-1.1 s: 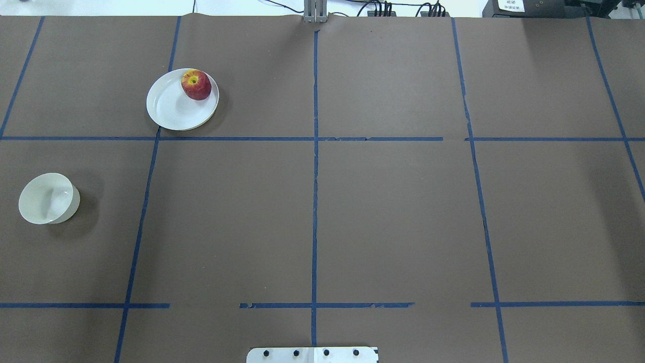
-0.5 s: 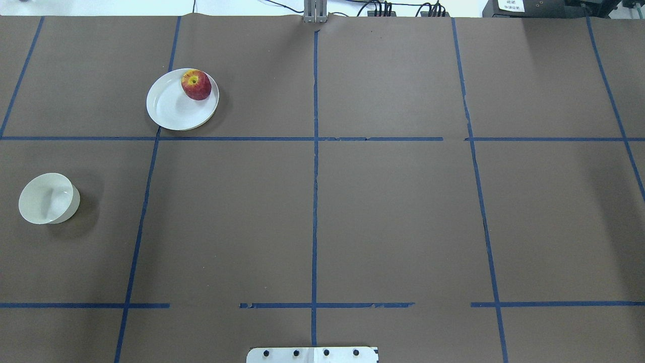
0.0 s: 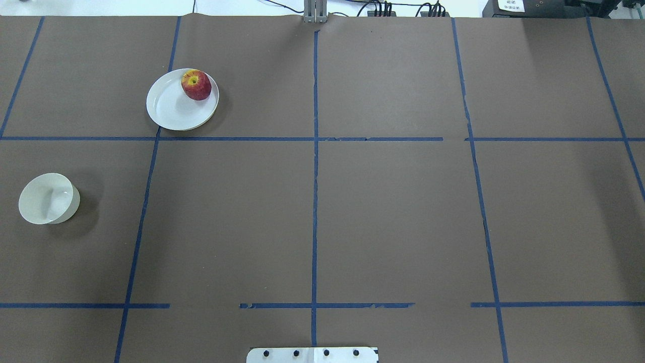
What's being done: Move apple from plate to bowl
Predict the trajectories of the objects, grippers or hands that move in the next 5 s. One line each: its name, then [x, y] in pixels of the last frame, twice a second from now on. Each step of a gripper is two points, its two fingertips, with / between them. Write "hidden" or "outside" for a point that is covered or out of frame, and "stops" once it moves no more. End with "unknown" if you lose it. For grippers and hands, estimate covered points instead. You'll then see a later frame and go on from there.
red apple: [197, 85] [197, 85] [197, 85] [197, 85] [197, 85] [197, 85] [197, 85] [191, 74] [140, 77] [70, 112] [8, 162]
robot's left gripper: outside outside [106, 68]/[143, 69] [152, 70]/[188, 67] [169, 74]/[203, 70] [176, 82]/[209, 79] [181, 90]/[212, 87] [182, 78]/[207, 75] [138, 74]/[166, 72] [29, 121]/[62, 126] outside/[7, 172]

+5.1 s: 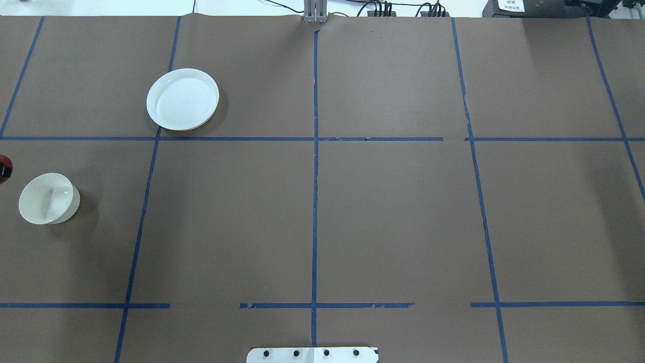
red apple: [0, 168] [24, 180] [37, 190] [39, 193] [42, 197] [46, 203] stops
robot's left gripper: outside/[8, 172] [11, 184]/[40, 183] [24, 193]/[53, 193] [27, 197]/[55, 197] [29, 198]/[59, 198] [27, 198]/[60, 198] [9, 191]/[47, 193] outside outside stops

